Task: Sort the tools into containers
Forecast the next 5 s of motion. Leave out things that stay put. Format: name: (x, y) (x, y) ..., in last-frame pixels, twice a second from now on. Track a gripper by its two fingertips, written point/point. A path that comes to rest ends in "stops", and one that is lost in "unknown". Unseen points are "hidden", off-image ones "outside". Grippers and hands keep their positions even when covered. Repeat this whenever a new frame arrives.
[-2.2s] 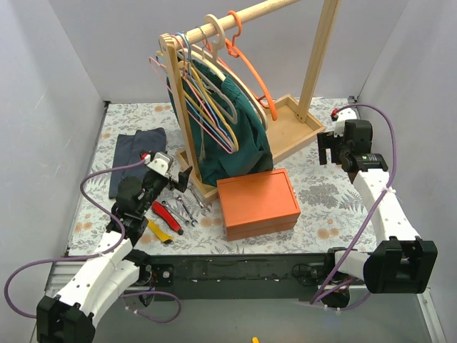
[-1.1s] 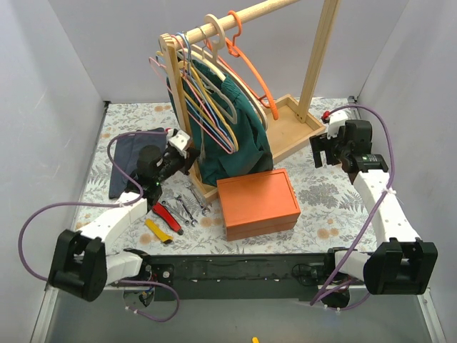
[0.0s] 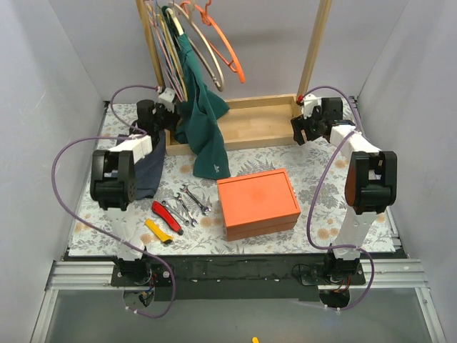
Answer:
green shorts: (200, 104) (200, 106) (201, 101) (208, 92) (213, 89) (212, 89) (212, 88) stops
orange drawer box: (258, 204) (258, 204) (258, 204) (258, 204) (258, 204) (258, 204) (258, 204) (258, 203) (255, 193) (255, 174) (257, 166)
robot's left gripper: (179, 116)/(180, 116) (179, 148)/(180, 148) (180, 152)/(181, 152) (179, 140)/(180, 139) (177, 142)/(178, 142) (194, 194)/(194, 195) (211, 200)/(211, 201) (205, 184)/(205, 185) (172, 148)/(173, 148) (174, 151)/(175, 151) (196, 144)/(197, 144)
robot's right gripper: (294, 138)/(309, 130) (292, 144)/(304, 137) (292, 143)/(294, 142) (288, 139)/(290, 139) (295, 132)/(304, 128) (302, 174)/(305, 172) (276, 201)/(276, 200) (255, 240)/(255, 239) (235, 222)/(235, 222) (237, 182)/(237, 182) (236, 188)/(244, 168)

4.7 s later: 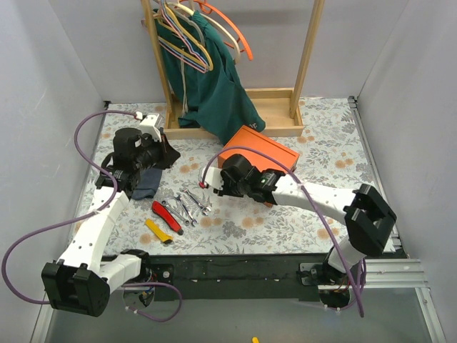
clear plastic drawer: hidden (284, 178) (284, 178) (285, 178) (290, 178) (296, 180) stops
robot's left gripper: (180, 153)/(181, 153) (212, 137)/(213, 137) (225, 146)/(225, 146) (226, 150)/(226, 150) (218, 144)/(222, 145) (208, 142)/(215, 143) (165, 160)/(171, 166) (159, 203)/(157, 213) (170, 209)/(165, 219) (169, 213)/(164, 222) (168, 222)/(163, 230)
robot's right gripper: (228, 188)/(229, 181) (276, 159)/(294, 148) (294, 165)/(312, 164) (290, 174)/(306, 174) (303, 177)/(320, 178) (315, 182)/(334, 180) (314, 177)/(333, 172) (313, 174)/(333, 167) stops

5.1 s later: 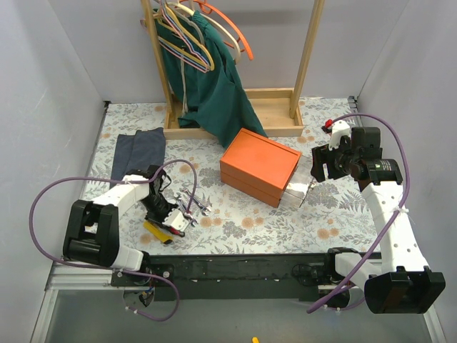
red utility knife: (166, 224) (195, 176) (267, 147) (309, 166) (300, 180) stops
yellow utility knife: (158, 232) (158, 232) (158, 232) (158, 232) (158, 232) (158, 232) (158, 232) hidden (223, 172) (287, 158) (300, 165)
robot's left gripper: (167, 223)/(164, 227) (198, 173)/(195, 182) (288, 133)/(290, 140) (309, 161)/(315, 164) (297, 155)/(316, 165) (188, 143)/(200, 167) (166, 223)/(159, 245) (165, 233)/(163, 236) (234, 172)/(233, 179) (306, 148)/(308, 152) (305, 162)/(309, 164)
robot's right gripper: (312, 172)/(331, 165) (317, 165)/(336, 158) (336, 159)/(358, 157) (337, 157)/(359, 156) (335, 161)/(356, 161) (330, 163)/(351, 163) (323, 165)/(343, 163) (324, 167)/(343, 165) (326, 166)/(345, 164) (332, 165)/(353, 165) (331, 169)/(351, 169)

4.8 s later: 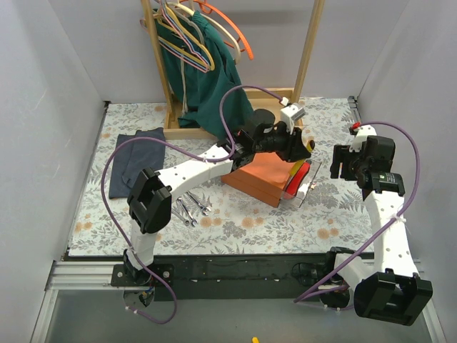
clear plastic drawer: (298, 181) (298, 181) (298, 181) (295, 179) (292, 177) (288, 174) stops
yellow utility knife: (301, 159) (299, 171) (297, 182) (292, 180) (288, 178) hidden hidden hidden hidden hidden hidden
robot's left gripper: (307, 152)/(311, 155) (298, 157)/(313, 168) (262, 128)/(263, 128) (252, 146)/(253, 147) stops
robot's right gripper: (332, 168)/(352, 168) (331, 168)/(351, 168) (328, 175)/(331, 175) (316, 173)/(317, 173) (302, 166)/(303, 166) (296, 158)/(301, 159) (293, 166)/(304, 169) (296, 164)/(308, 166) (296, 186)/(308, 190) (292, 179)/(303, 184) (291, 179)/(303, 184)

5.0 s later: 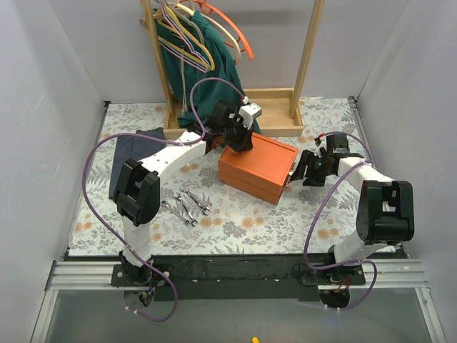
large steel wrench: (196, 201) (196, 201) (196, 201) (196, 201) (196, 201) (196, 201) (197, 202) (199, 204) (202, 208) stops
robot's left gripper: (251, 147)/(251, 147) (251, 147)/(251, 147) (248, 144)/(250, 145) (189, 124)/(207, 141) (184, 174)/(185, 186) (185, 174)/(184, 181) (188, 183)/(186, 189) (188, 188)/(187, 189) (190, 193)/(190, 194) (188, 190)/(188, 193) (159, 186)/(161, 191)
robot's right gripper: (291, 179)/(303, 184) (308, 187)/(322, 191) (322, 193)/(336, 197) (318, 167)/(333, 168) (316, 151)/(332, 143) (299, 148)/(313, 137) (296, 146)/(309, 136) (280, 155)/(291, 142) (239, 187)/(244, 171) (218, 222)/(221, 206) (211, 221)/(215, 208)

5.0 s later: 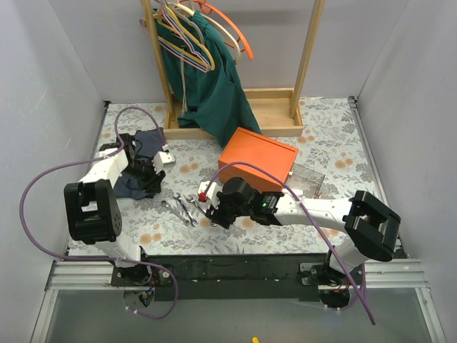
robot's left gripper: (159, 186)/(161, 191) (160, 198)/(160, 207) (165, 198)/(163, 207) (170, 203)/(167, 211) (169, 202)/(166, 211) (165, 203)/(163, 211) (164, 204)/(163, 209) (164, 206)/(163, 210) (164, 217)/(163, 220) (166, 214)/(166, 217) (166, 214)/(166, 217)
robot's right gripper: (211, 221)/(215, 208) (205, 221)/(209, 206) (203, 216)/(208, 199) (206, 216)/(211, 199) (208, 216)/(213, 199) (208, 216)/(213, 199) (210, 217)/(214, 200) (198, 226)/(201, 211) (180, 229)/(182, 213) (181, 234)/(183, 219) (178, 229)/(179, 215)

